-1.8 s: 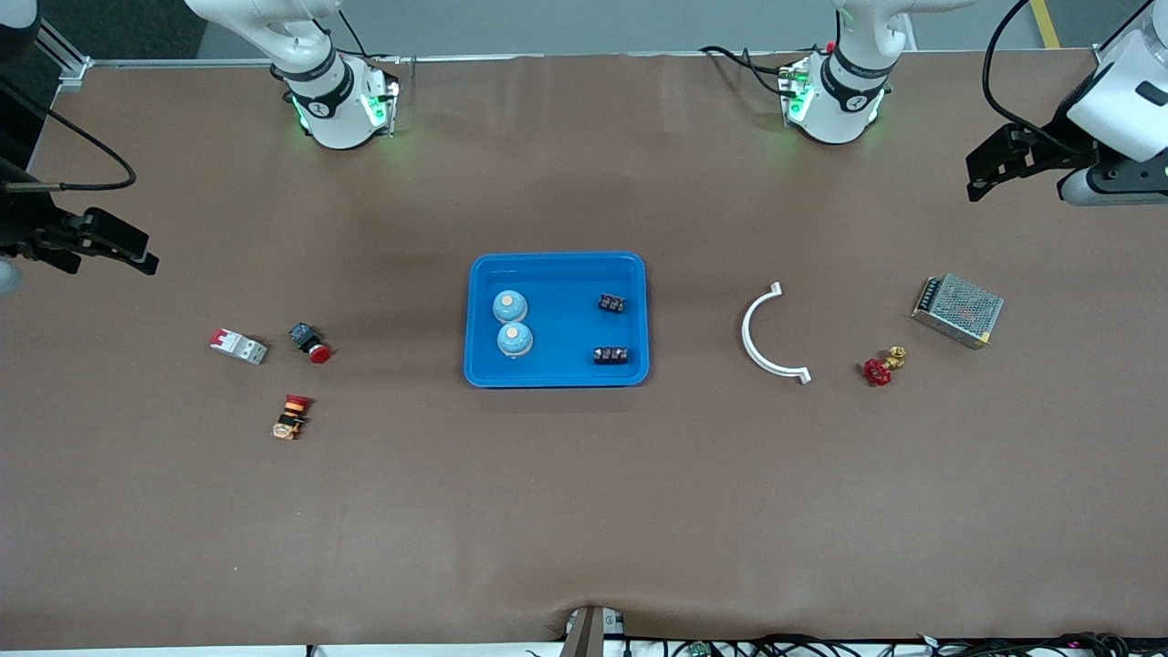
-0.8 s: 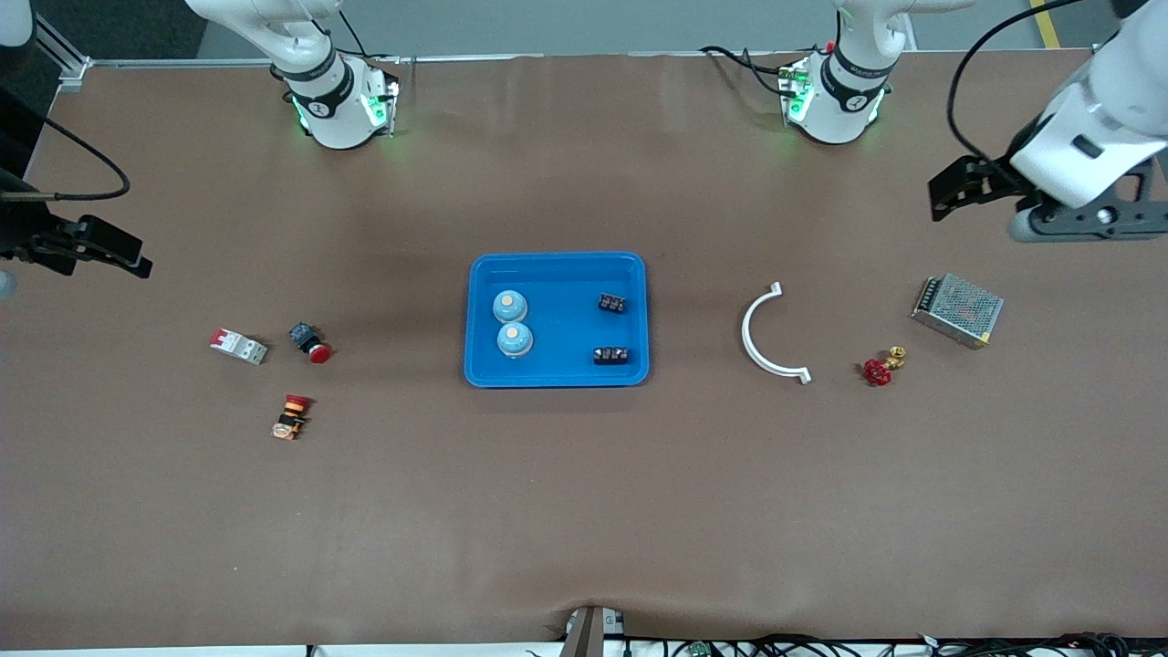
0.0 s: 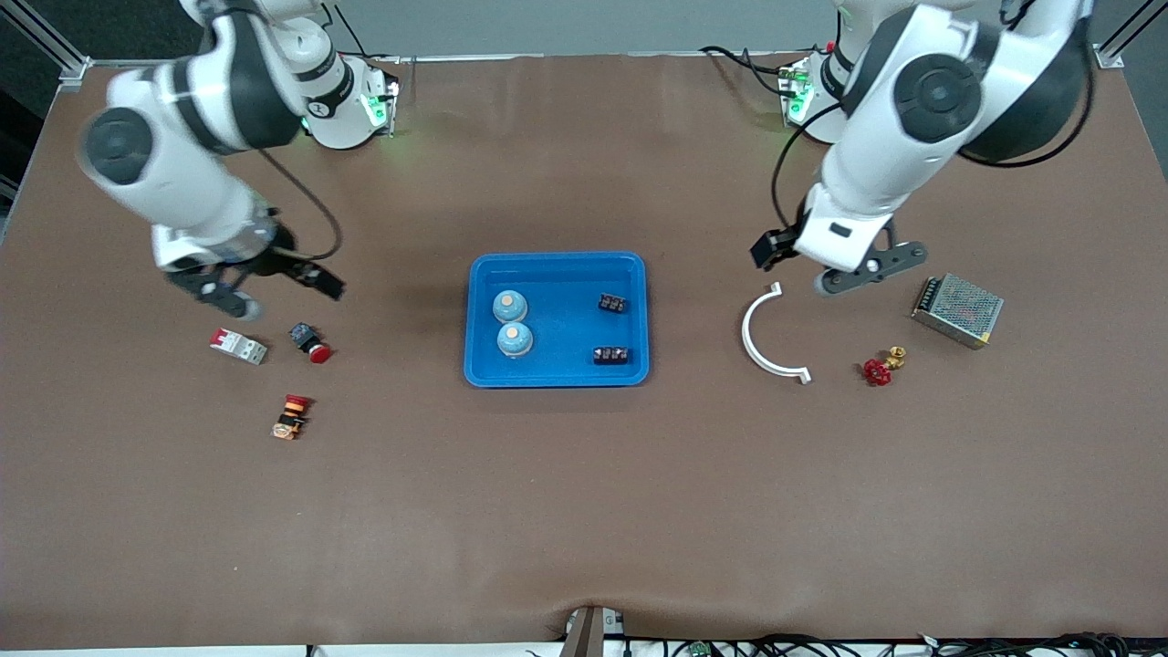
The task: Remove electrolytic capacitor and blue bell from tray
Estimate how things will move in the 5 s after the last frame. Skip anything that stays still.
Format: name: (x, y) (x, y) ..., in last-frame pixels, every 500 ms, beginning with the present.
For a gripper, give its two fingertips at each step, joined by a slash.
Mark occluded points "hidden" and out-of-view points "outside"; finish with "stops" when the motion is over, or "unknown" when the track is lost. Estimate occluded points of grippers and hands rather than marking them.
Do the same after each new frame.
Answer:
blue bell: (509, 305) (509, 305) (509, 305) (509, 305) (509, 305) (509, 305) (507, 305) hidden hidden (368, 293) (304, 289)
short black capacitor: (611, 303) (611, 303) (611, 303) (611, 303) (611, 303) (611, 303) hidden hidden hidden hidden (807, 327)
robot's left gripper: (765, 266)/(822, 246) (676, 296)/(715, 263) (636, 310)/(657, 274) (620, 320)/(631, 284) (609, 321)/(617, 289) (608, 317)/(614, 294) (609, 324)/(614, 309) (663, 361)/(670, 345) (763, 361)/(775, 346) (824, 341)/(836, 327) (808, 337)/(820, 324)
robot's right gripper: (293, 271)/(339, 294) (404, 262)/(444, 288) (451, 282)/(487, 307) (468, 292)/(503, 318) (485, 292)/(520, 318) (489, 289)/(524, 314) (496, 296)/(520, 313) (480, 285)/(507, 303) (419, 284)/(453, 297) (337, 295)/(376, 299) (281, 288)/(319, 284)

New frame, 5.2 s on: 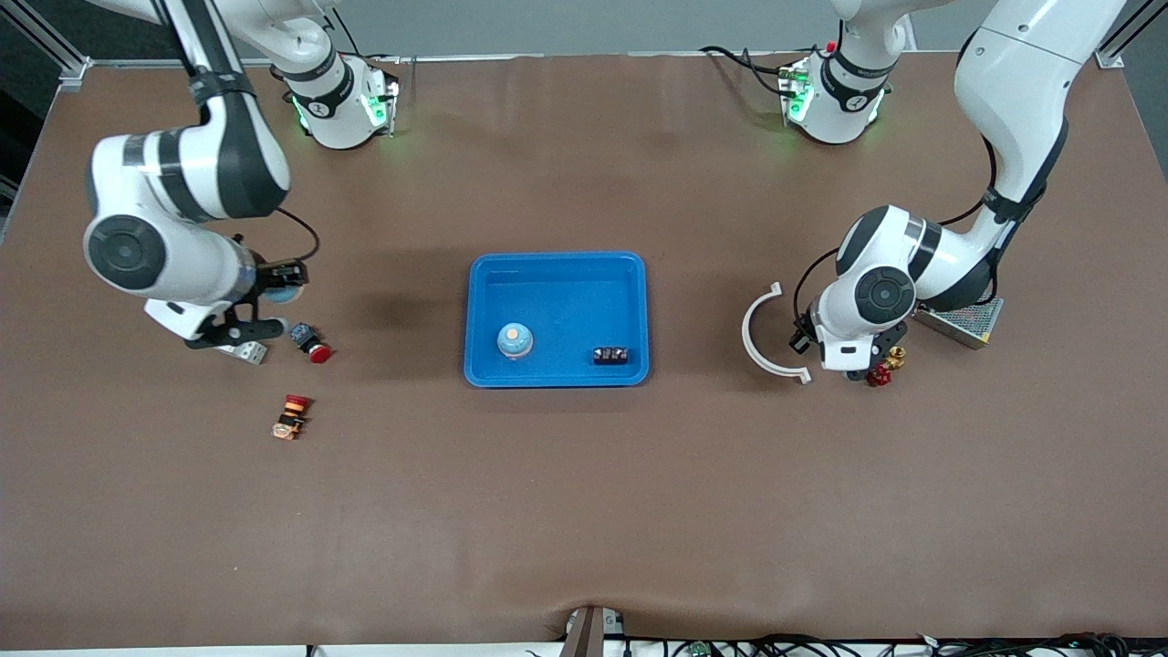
blue bell: (281, 287) (257, 285) (250, 290) (250, 294) (257, 297) stops
long dark capacitor: (611, 356) (611, 356) (611, 356) (611, 356) (611, 356) (611, 356) (611, 356) (611, 356) (623, 357) (641, 359) (729, 380)
robot's left gripper: (802, 333)/(813, 321) (801, 332)/(816, 316) (790, 354)/(821, 317) (718, 360)/(742, 315) (644, 365)/(652, 318) (622, 366)/(621, 328) (614, 361)/(613, 329) (613, 363)/(613, 333) (611, 357)/(611, 341) (627, 365)/(629, 348) (737, 395)/(742, 377)
robot's right gripper: (259, 285)/(296, 280) (234, 287)/(268, 279) (221, 293)/(254, 285) (237, 297)/(268, 289) (244, 303)/(274, 296) (237, 300)/(282, 290) (219, 267)/(270, 260) (334, 258)/(383, 269) (404, 289)/(444, 313) (464, 318)/(500, 348) (484, 334)/(517, 364)

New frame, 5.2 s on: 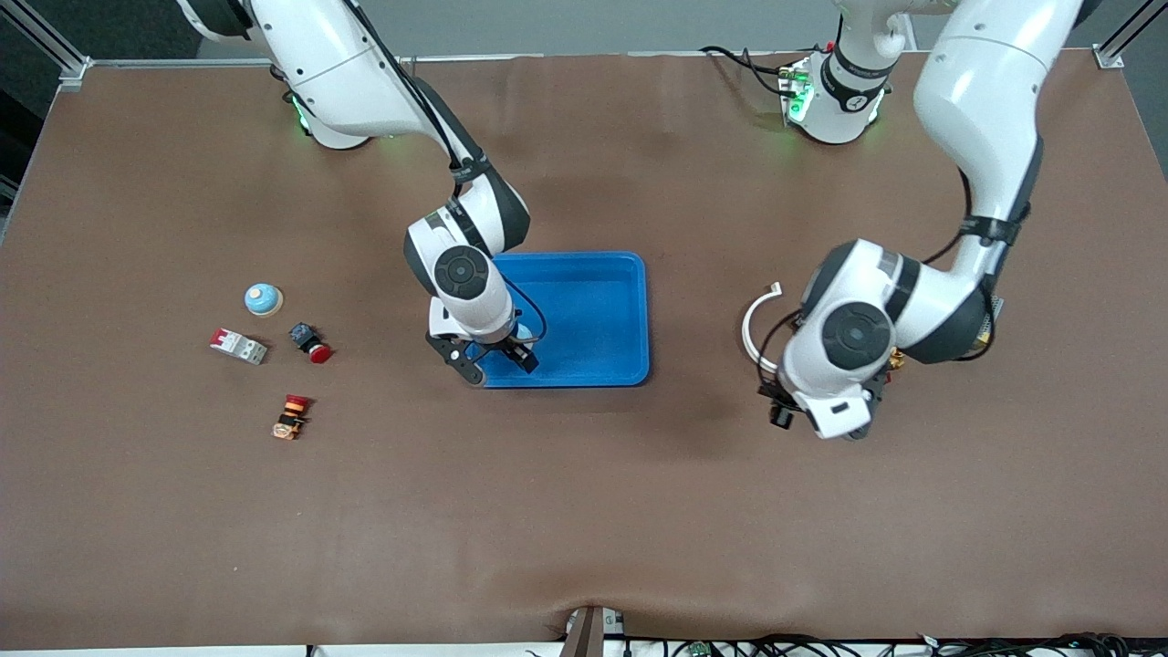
blue bell: (515, 339) (515, 339) (515, 339) (515, 339) (515, 339) hidden hidden hidden (222, 398) (207, 404) (220, 411)
long dark capacitor: (776, 392) (814, 422) (803, 420) stops
robot's left gripper: (775, 403)/(782, 386) (815, 430)/(820, 414) (801, 433)/(808, 414) (815, 460)/(835, 416) (879, 456)/(919, 420) (929, 429)/(986, 401) (955, 387)/(1024, 367) (991, 325)/(1070, 312) (1020, 258)/(1102, 251) (1013, 239)/(1096, 232) (1011, 238)/(1094, 231)
robot's right gripper: (492, 334)/(525, 364) (505, 325)/(538, 354) (502, 326)/(535, 355) (507, 333)/(529, 352) (494, 319)/(518, 340) (431, 316)/(463, 333) (348, 356)/(385, 363) (256, 383)/(294, 383) (200, 400)/(238, 395) (188, 406)/(224, 400) (201, 415)/(236, 410)

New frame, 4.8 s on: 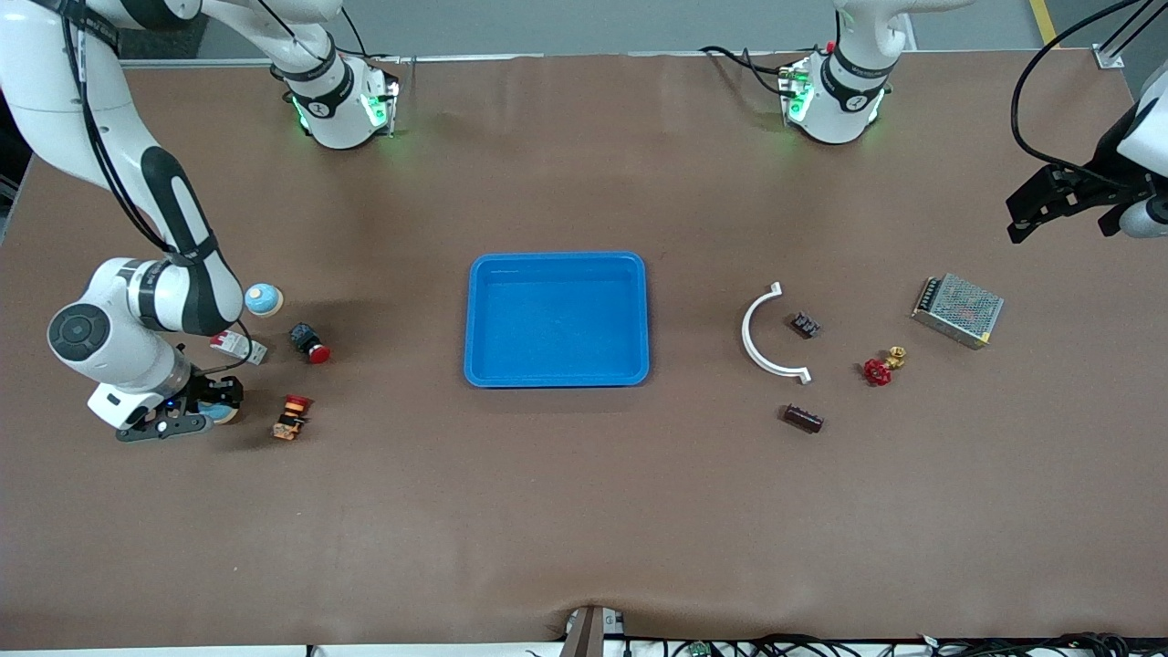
robot's left gripper: (1014, 238)/(1097, 231) (1007, 238)/(1089, 232) (994, 243)/(1075, 238) (991, 245)/(1073, 240) (985, 245)/(1067, 241) (978, 245)/(1059, 242) (975, 244)/(1056, 241) (963, 241)/(1042, 240) (961, 233)/(1040, 233) (959, 223)/(1038, 223) (966, 210)/(1046, 210)
robot's right gripper: (198, 411)/(233, 405) (201, 416)/(236, 411) (204, 419)/(239, 413) (205, 420)/(240, 415) (206, 421)/(256, 413) (191, 412)/(243, 400) (207, 378)/(264, 373) (176, 334)/(239, 337) (79, 268)/(153, 276) (29, 239)/(109, 248) (23, 227)/(102, 239)

